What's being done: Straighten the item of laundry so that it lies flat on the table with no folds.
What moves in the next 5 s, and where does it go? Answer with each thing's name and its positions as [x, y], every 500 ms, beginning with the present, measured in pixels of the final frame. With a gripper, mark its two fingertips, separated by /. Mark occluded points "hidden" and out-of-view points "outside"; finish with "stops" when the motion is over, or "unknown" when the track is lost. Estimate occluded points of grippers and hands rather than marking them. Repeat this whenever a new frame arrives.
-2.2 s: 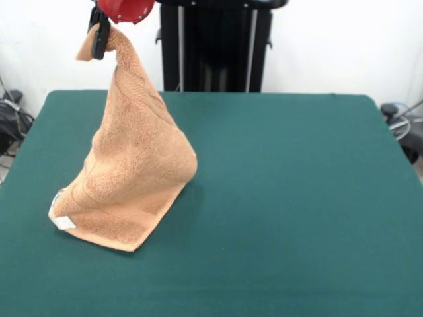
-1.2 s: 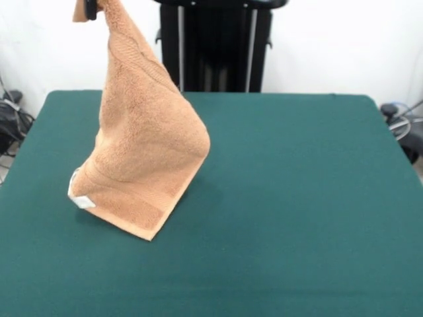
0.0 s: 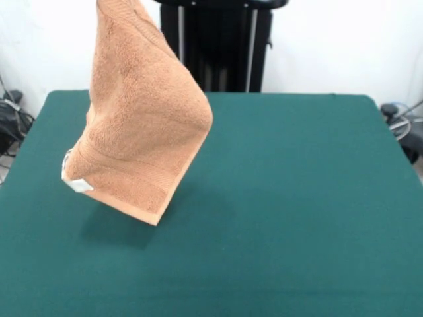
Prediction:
orange towel: [138, 111] [132, 111] [130, 113] [123, 121] [104, 135] [101, 142] [91, 145] [93, 153] [98, 160] [106, 164] [114, 167]
gripper: outside outside outside outside outside [32, 8]/[32, 8] [23, 15]/[23, 15] [33, 37]/[33, 37] [47, 50]/[47, 50] [81, 62]/[81, 62] [112, 67]/[112, 67]

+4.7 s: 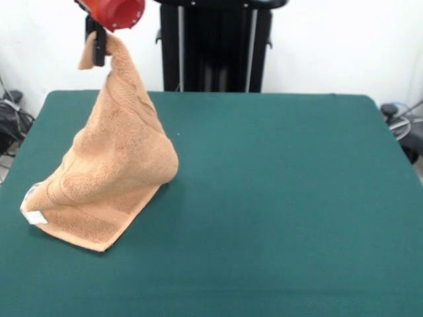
orange towel: [110, 166] [117, 167] [130, 168] [157, 168] [169, 172] [187, 178] [186, 185] [186, 186] [188, 191] [197, 205] [197, 206]
gripper: [97, 65]/[97, 65] [118, 68]/[118, 68] [146, 71]/[146, 71] [180, 72]/[180, 72] [216, 80]/[216, 80] [245, 98]/[245, 98] [240, 107]/[240, 107] [240, 111]/[240, 111] [239, 119]/[239, 119] [240, 138]/[220, 120] [228, 143]/[209, 125]

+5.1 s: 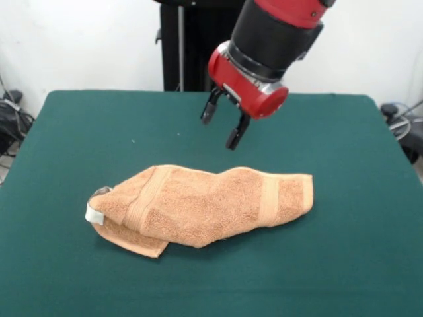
orange towel: [197, 206] [197, 206] [197, 207] [197, 209] [195, 210] [195, 210] [192, 210] [189, 208] stops
gripper: [227, 145]/[208, 127] [195, 182]/[179, 162] [164, 226]/[148, 206] [165, 236]/[149, 216] [159, 236]/[144, 216] [159, 238]/[143, 218] [150, 232]/[135, 212] [107, 214]/[94, 193] [89, 210]/[76, 189] [93, 211]/[80, 190] [93, 211]/[80, 190]

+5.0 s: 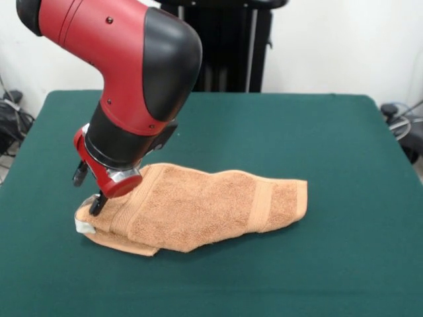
gripper: [93, 211]/[80, 190] [93, 210]/[80, 189] [95, 206]/[81, 184] [117, 177]/[102, 156] [137, 173]/[122, 153] [136, 186]/[122, 165] [133, 186]/[120, 167] [146, 188]/[132, 169] [142, 187]/[128, 167] [162, 187]/[147, 168] [190, 190]/[175, 170]

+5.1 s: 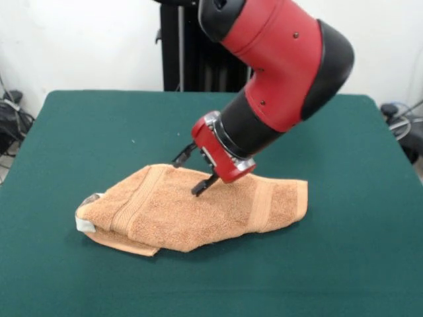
gripper: [193, 192]/[179, 172] [193, 197]/[180, 177] [191, 197]/[179, 177] [197, 178]/[186, 157] [205, 170]/[194, 148] [222, 181]/[210, 159] [231, 190]/[219, 169] [233, 187]/[221, 166] [242, 177]/[230, 155] [256, 187]/[243, 165] [265, 194]/[254, 172]

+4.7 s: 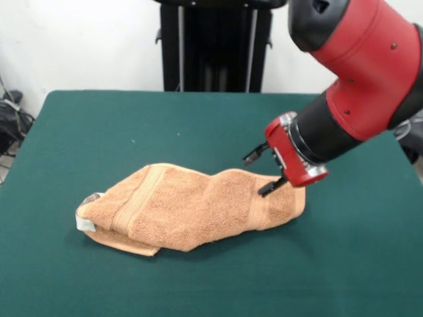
gripper: [258, 191]/[246, 169] [269, 189]/[258, 167] [279, 178]/[269, 156] [287, 173]/[276, 150] [283, 176]/[272, 153] [275, 181]/[265, 159] [267, 186]/[258, 164] [281, 186]/[271, 165] [308, 183]/[298, 162] [307, 183]/[297, 162] [298, 186]/[289, 165]

